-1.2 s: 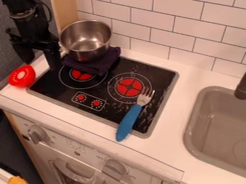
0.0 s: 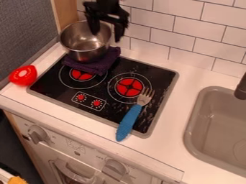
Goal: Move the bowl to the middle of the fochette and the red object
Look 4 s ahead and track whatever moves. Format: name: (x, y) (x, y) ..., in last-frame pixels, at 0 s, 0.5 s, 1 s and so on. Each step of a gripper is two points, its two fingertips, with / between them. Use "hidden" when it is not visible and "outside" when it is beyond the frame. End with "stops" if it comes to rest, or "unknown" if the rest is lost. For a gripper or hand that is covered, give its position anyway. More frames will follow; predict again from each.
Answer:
steel bowl: (86, 40) (89, 41) (89, 39) (79, 53) (68, 80) (69, 87) (70, 91) stops
black robot gripper: (95, 34)/(117, 41) (107, 48)/(119, 53) (109, 49)/(113, 52) (99, 65)/(103, 67) (88, 98)/(92, 101) (82, 97)/(95, 106) (71, 90)/(94, 101) (64, 82)/(90, 93) (62, 80)/(88, 91)

